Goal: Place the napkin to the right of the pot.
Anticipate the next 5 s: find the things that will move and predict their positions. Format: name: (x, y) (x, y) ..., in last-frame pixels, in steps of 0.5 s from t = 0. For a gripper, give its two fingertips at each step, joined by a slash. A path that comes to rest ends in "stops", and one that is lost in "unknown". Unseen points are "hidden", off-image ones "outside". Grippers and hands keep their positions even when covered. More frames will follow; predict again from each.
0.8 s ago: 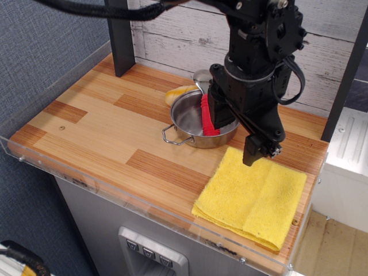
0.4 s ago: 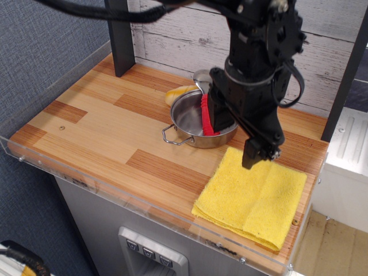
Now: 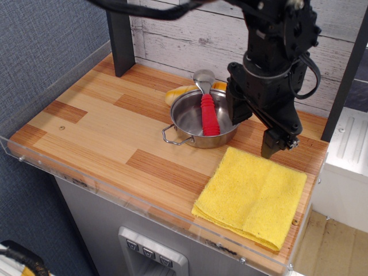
yellow napkin: (251, 197) (251, 197) (251, 197) (251, 197) (252, 197) (254, 195) (223, 188) (218, 185) (215, 183) (216, 181) (208, 173)
steel pot: (205, 118) (205, 118) (205, 118) (205, 118) (205, 118) (205, 118) (205, 118) (205, 118) (205, 118) (205, 118) (196, 113)
black robot gripper: (236, 124)/(266, 158) (243, 138)/(272, 170) (244, 151)/(274, 182) (238, 162)/(266, 194) (231, 174)/(259, 205) (233, 175)/(262, 205) (194, 165)/(228, 192) (188, 162)/(224, 188) (188, 166)/(224, 192) (195, 172)/(229, 196) (189, 166)/(221, 188)

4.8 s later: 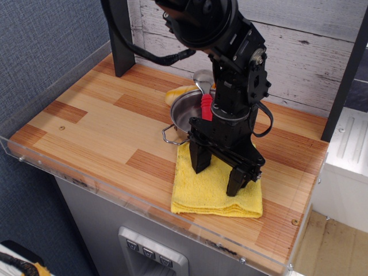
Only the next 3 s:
yellow napkin: (217, 179) (193, 164) (169, 149) (152, 141) (157, 135) (185, 128) (197, 133)
steel pot: (205, 118) (182, 107) (160, 95) (145, 89) (139, 86) stops
red-handled spoon: (208, 104) hidden hidden hidden hidden (139, 75) (139, 75)
toy bread loaf: (197, 94) (192, 87) (188, 81) (186, 79) stops
black robot gripper: (198, 172)/(231, 195) (174, 158)/(207, 176) (150, 144)/(184, 157) (133, 138)/(168, 147) (139, 132)/(173, 141) (169, 123)/(201, 137) (180, 126)/(211, 143)

